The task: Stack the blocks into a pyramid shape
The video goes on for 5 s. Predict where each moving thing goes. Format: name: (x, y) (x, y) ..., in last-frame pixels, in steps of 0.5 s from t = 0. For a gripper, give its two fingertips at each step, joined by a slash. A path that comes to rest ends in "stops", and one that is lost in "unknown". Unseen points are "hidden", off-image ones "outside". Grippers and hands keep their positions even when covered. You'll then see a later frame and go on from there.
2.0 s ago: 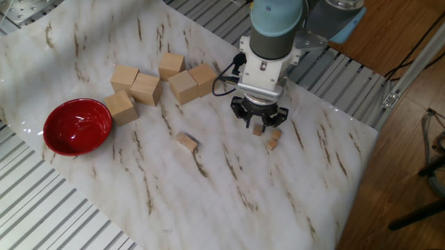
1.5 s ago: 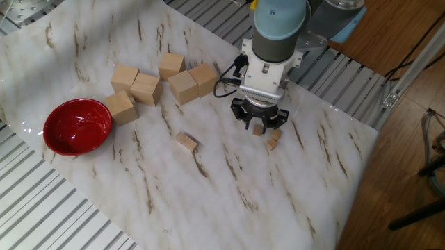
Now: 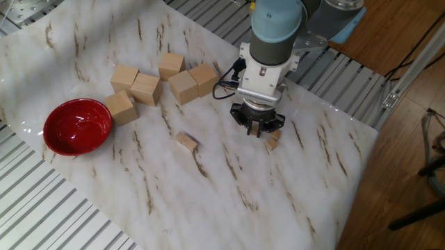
small wooden cube: (254, 130) (254, 130) (254, 131) (252, 132) (245, 135) (234, 134) (223, 128) (214, 125) (210, 128) (205, 132) (195, 134)
gripper: (260, 135)/(251, 132) (260, 135)/(251, 133) (257, 136)/(253, 134) (253, 136)/(253, 136) (245, 139)/(244, 139) (228, 137)/(228, 137) (212, 131)/(212, 132) (215, 129)/(215, 129) (208, 134)/(207, 134) (205, 135)/(205, 135) (196, 136)/(196, 136)

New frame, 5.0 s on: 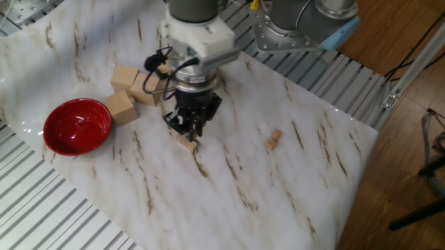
small wooden cube: (195, 134) (183, 133) (176, 132) (177, 133) (179, 134) (182, 134) (186, 133) (187, 133) stops
gripper: (195, 136)/(195, 137) (182, 135)/(182, 135) (175, 136)/(175, 136) (178, 140)/(178, 140) (181, 136)/(181, 136) (184, 135)/(184, 135) (186, 136)/(186, 136) stops

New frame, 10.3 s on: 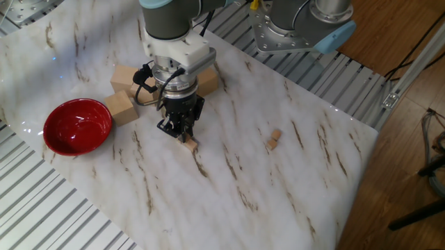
gripper: (190, 135)/(183, 141) (188, 135)/(182, 140) (188, 135)/(182, 141) (188, 133)/(182, 139) (188, 133)/(182, 138) (190, 133)/(183, 139) (191, 133)/(182, 140) (191, 132)/(181, 141) (192, 130)/(179, 140) (191, 130)/(177, 139) (211, 134)/(195, 141)

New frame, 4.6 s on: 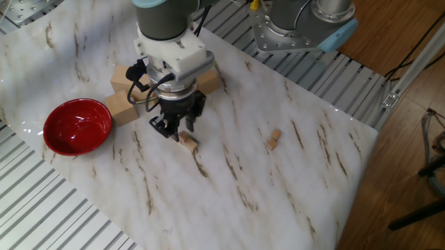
gripper: (192, 130)/(178, 139) (215, 135)/(198, 141) (242, 148)/(226, 149) (259, 160)/(244, 157) (267, 160)/(253, 155) (264, 144)/(251, 138) (257, 139)/(243, 134) (260, 142)/(246, 139) (272, 151)/(258, 148) (276, 152)/(263, 147) (280, 155)/(267, 150)

